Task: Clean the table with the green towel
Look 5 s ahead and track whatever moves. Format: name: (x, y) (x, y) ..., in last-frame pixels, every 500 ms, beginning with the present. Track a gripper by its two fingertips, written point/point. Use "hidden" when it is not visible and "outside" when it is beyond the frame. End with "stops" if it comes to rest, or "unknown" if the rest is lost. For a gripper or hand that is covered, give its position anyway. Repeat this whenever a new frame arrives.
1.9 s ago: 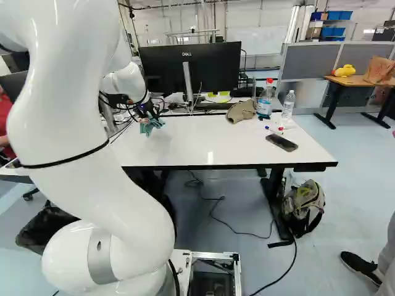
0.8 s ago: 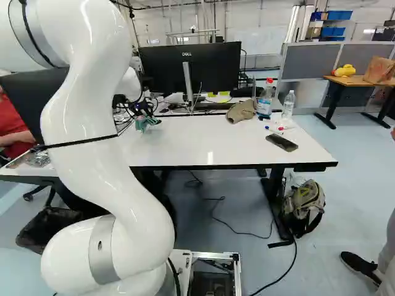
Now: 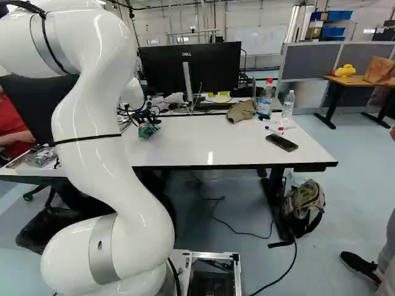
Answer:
green towel: (147, 131) (148, 132) (145, 134) (140, 135) (134, 135) (135, 134) (141, 133) (147, 134) (145, 136) (138, 137) (132, 136)
black robot gripper: (148, 128)/(152, 126) (149, 130)/(152, 128) (145, 131)/(149, 130) (140, 132)/(144, 131) (134, 132)/(138, 131) (135, 131)/(139, 130) (142, 130)/(146, 129) (148, 131)/(151, 130) (146, 132)/(149, 131) (138, 133)/(142, 132) (133, 132)/(136, 131)

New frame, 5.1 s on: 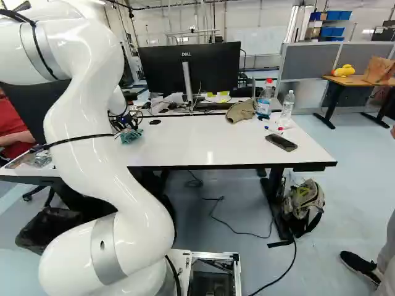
green towel: (131, 136) (137, 133) (144, 133) (151, 133) (151, 133) (151, 134) (154, 130) (162, 129) (166, 129) (163, 128) (154, 125)
black robot gripper: (131, 132)/(135, 131) (138, 129)/(142, 128) (145, 129)/(149, 128) (152, 129)/(156, 128) (152, 130)/(156, 129) (152, 130)/(156, 129) (156, 126)/(159, 125) (163, 125)/(167, 124) (166, 125)/(170, 124) (163, 124)/(167, 123) (155, 120)/(159, 119)

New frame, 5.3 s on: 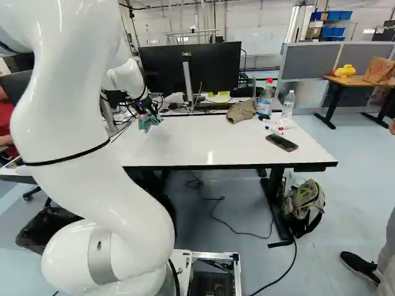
green towel: (149, 123) (145, 127) (143, 131) (147, 134) (148, 136) (151, 141) (154, 147) (156, 150) stops
black robot gripper: (150, 118)/(154, 117) (146, 122)/(150, 121) (144, 126)/(147, 125) (148, 128)/(151, 127) (148, 128)/(154, 127) (146, 128)/(162, 127) (144, 128)/(169, 127) (147, 127)/(178, 126) (157, 126)/(188, 126) (167, 125)/(198, 126) (170, 125)/(201, 126)

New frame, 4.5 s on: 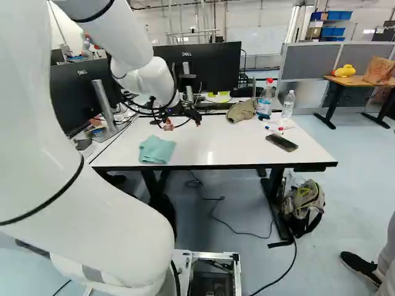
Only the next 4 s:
black robot gripper: (167, 125)/(198, 126) (170, 125)/(201, 126) (172, 125)/(202, 127) (172, 126)/(202, 129) (171, 129)/(202, 132) (168, 133)/(201, 135) (164, 137)/(199, 139) (162, 139)/(198, 142) (160, 141)/(197, 143)

